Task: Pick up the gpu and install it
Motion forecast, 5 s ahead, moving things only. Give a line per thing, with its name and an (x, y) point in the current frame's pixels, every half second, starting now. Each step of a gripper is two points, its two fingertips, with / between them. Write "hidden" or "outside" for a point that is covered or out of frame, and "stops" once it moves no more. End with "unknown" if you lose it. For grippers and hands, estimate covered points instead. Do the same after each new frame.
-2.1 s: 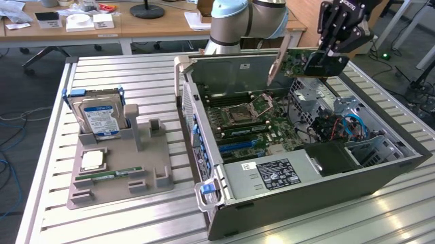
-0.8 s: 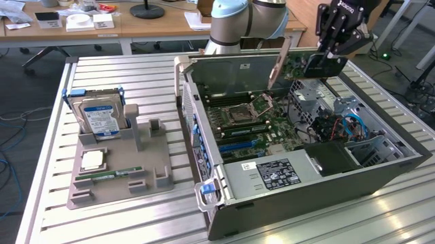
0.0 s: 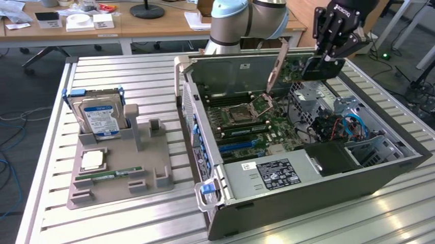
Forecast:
green graphics card with black heatsink: (307, 67) (307, 68) (306, 70) (305, 71) (304, 72) (303, 74) (303, 76) (302, 77) stops
gripper: (316, 64)/(320, 69) (315, 64)/(320, 69) (315, 64)/(320, 69) (314, 65)/(319, 70) (313, 68)/(317, 73) (311, 72)/(315, 77) (310, 73)/(314, 78) (310, 73)/(314, 78) (310, 73)/(314, 78) (309, 76)/(313, 81) (308, 78)/(312, 83)

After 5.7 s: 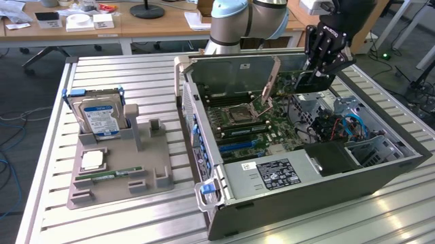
green graphics card with black heatsink: (299, 81) (298, 82) (297, 82) (295, 83) (294, 84) (293, 85) (291, 86) (287, 87) (282, 88) (280, 89) (278, 89)
gripper: (308, 78)/(312, 83) (308, 78)/(311, 83) (306, 78)/(310, 83) (304, 79)/(308, 84) (302, 81)/(306, 86) (302, 81)/(305, 86) (300, 82)/(304, 87) (296, 82)/(299, 87) (291, 83)/(295, 88) (289, 84)/(292, 89) (287, 84)/(290, 90)

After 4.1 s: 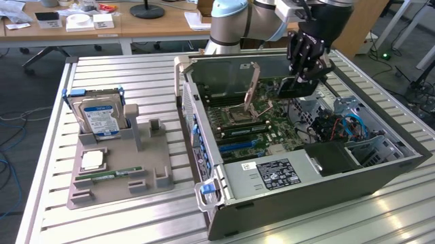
green graphics card with black heatsink: (281, 88) (279, 89) (277, 89) (275, 90) (273, 91) (272, 93) (271, 95) (269, 97) (268, 99) stops
gripper: (291, 84)/(294, 89) (288, 84)/(292, 89) (287, 85)/(290, 90) (284, 85)/(288, 90) (282, 86)/(285, 91) (280, 89)/(283, 94) (278, 92)/(281, 97) (277, 95)/(280, 100) stops

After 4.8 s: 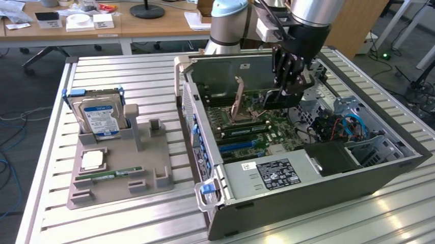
green graphics card with black heatsink: (268, 100) (266, 103) (265, 104) (264, 104) (263, 107) (261, 109) (260, 111) (259, 113) (258, 115) (258, 117) (257, 119)
gripper: (276, 96)/(279, 101) (275, 99)/(278, 104) (275, 99)/(278, 104) (273, 100)/(276, 105) (272, 102)/(275, 108) (271, 105)/(273, 111) (269, 108)/(272, 113) (268, 109)/(270, 114) (267, 110)/(269, 115) (268, 113)/(271, 118) (267, 115)/(269, 120)

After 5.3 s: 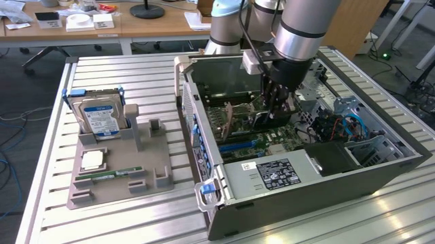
green graphics card with black heatsink: (257, 120) (255, 122) (254, 124) (252, 125) (250, 127) (249, 128) (247, 129) stops
gripper: (266, 116)/(269, 122) (264, 118)/(267, 123) (263, 119)/(265, 125) (261, 120)/(263, 126) (259, 121)/(261, 127) (257, 123)/(260, 128) (255, 124)/(258, 129) stops

